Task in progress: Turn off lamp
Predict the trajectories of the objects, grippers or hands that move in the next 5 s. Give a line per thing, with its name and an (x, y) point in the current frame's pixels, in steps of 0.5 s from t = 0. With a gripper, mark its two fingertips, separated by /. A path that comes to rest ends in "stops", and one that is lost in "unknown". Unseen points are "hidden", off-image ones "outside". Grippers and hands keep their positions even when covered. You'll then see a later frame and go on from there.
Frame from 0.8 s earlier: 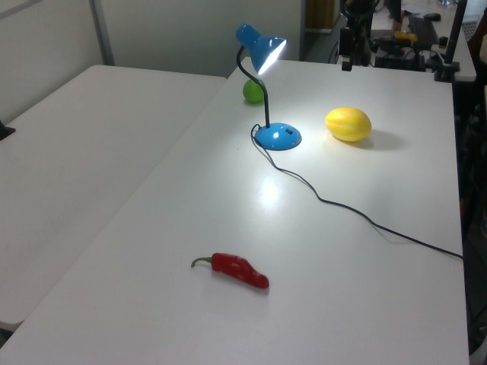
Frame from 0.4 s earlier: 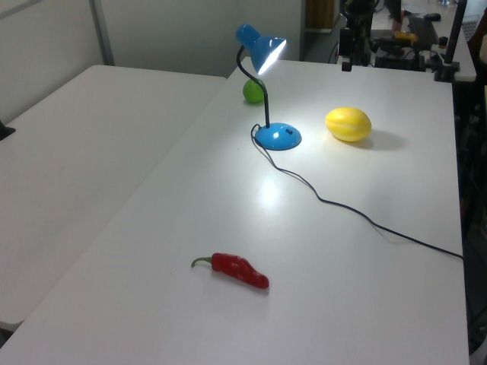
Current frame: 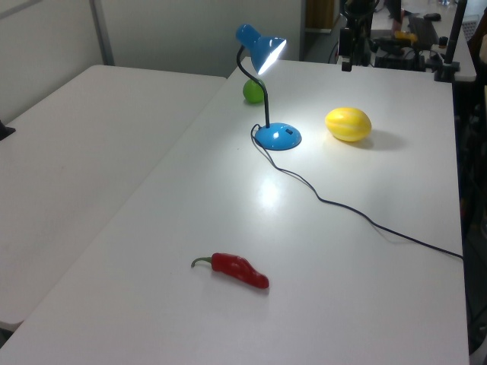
gripper: (358, 55)/(347, 70) (358, 55)/(347, 70) (357, 54)/(347, 68) (352, 65)/(351, 66) (352, 65)/(352, 65) (357, 62)/(357, 62) (359, 60)/(359, 60) (343, 81)/(343, 81) (323, 104)/(322, 104) (305, 120)/(305, 120) (294, 127)/(294, 127)

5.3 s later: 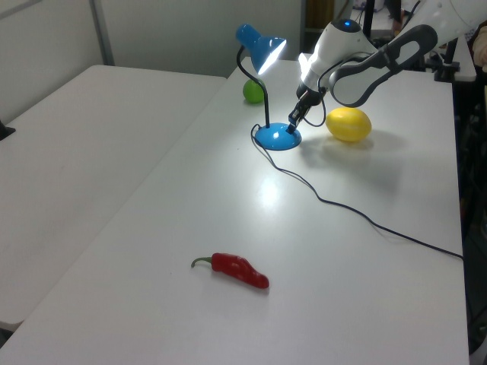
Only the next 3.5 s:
gripper: (292, 129)/(291, 129) (292, 130)/(292, 130) (293, 132)/(293, 132) (297, 136)/(297, 136) (305, 127)/(305, 127) (318, 107)/(318, 107) (339, 77)/(339, 77) (348, 69)/(347, 72)

